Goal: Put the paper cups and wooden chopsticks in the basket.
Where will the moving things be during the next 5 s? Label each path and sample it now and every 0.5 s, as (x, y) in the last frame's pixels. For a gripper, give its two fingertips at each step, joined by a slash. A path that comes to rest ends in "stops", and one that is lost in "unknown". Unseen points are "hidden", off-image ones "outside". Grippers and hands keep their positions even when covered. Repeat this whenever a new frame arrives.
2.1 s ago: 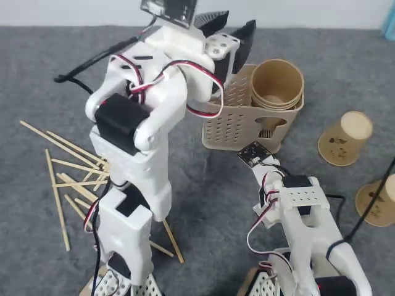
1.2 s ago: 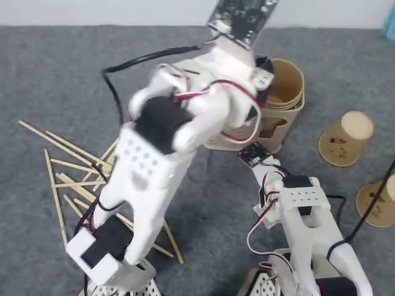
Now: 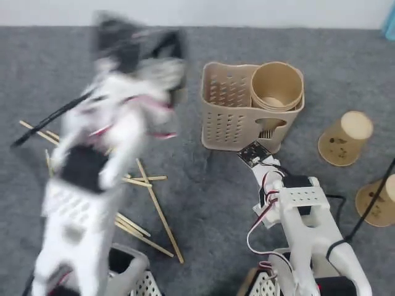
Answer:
brown paper cup: (381, 201) (381, 201) (381, 201) (381, 201) (381, 201) (381, 201) (381, 200) (393, 202) hidden hidden hidden
left gripper: (172, 31)/(180, 31) (78, 120)/(82, 120) (91, 169)/(96, 169) (97, 173)/(102, 173) stops
right gripper: (262, 186)/(267, 185) (276, 185)/(281, 184) (333, 178)/(339, 179) outside outside outside outside outside outside outside outside

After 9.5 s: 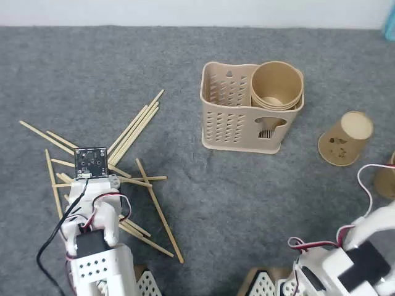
brown paper cup: (391, 176) (392, 176) (392, 175) (393, 175) (393, 174) (393, 160) (394, 105) (375, 55) (296, 33) (289, 71) (286, 76)
right gripper: outside outside outside outside outside outside outside outside (313, 49)/(320, 51) (306, 80)/(313, 81) (301, 82)/(311, 84)

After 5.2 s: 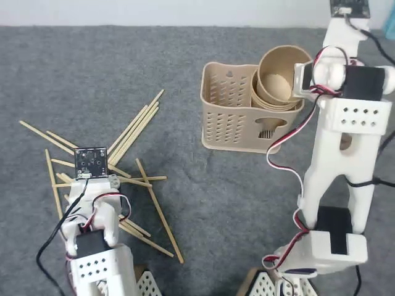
brown paper cup: (285, 78) (277, 88) stops
brown paper cup: (346, 139) (346, 139) (346, 139) (346, 139) (346, 139) (346, 139) (349, 139) (374, 166) (382, 177) (386, 183) (389, 186)
right gripper: (299, 83)/(310, 84) (318, 96)/(330, 97) (370, 129)/(381, 133) (369, 133)/(380, 138) (379, 145)/(388, 150) (376, 144)/(385, 149) (368, 133)/(378, 139) outside outside (377, 149)/(389, 158) (379, 157)/(391, 165)

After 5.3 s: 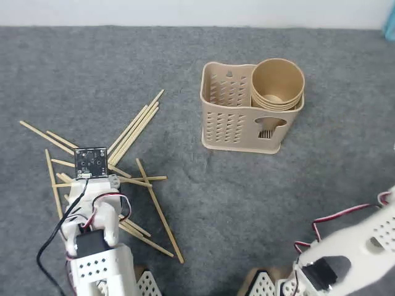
brown paper cup: hidden hidden hidden hidden hidden hidden (361, 178) (377, 194) (374, 192) (376, 190) (390, 179)
right gripper: outside outside outside outside outside outside (362, 188)/(368, 192) (375, 198)/(382, 203) (375, 197)/(385, 204) (376, 199)/(388, 207) outside

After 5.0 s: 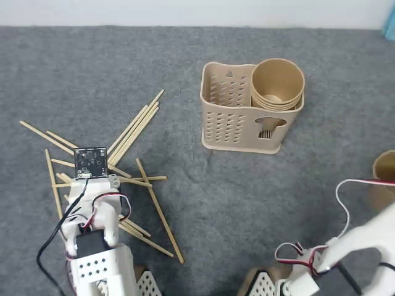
brown paper cup: (390, 179) (394, 122) (335, 36) (289, 43) (284, 61) (279, 78) (278, 82) stops
left gripper: (98, 173)/(102, 173) (98, 173)/(102, 173) (98, 173)/(102, 173) (98, 173)/(102, 173) (98, 173)/(102, 173) (98, 173)/(102, 173) (98, 173)/(102, 173) (93, 172)/(98, 172) (69, 163)/(74, 162) (43, 150)/(49, 148) outside
right gripper: outside outside (343, 64)/(349, 68) (302, 62)/(310, 65) (308, 71)/(318, 75) (314, 81)/(327, 85) (326, 130)/(337, 134) (332, 181)/(341, 185) (313, 201)/(320, 204) stops

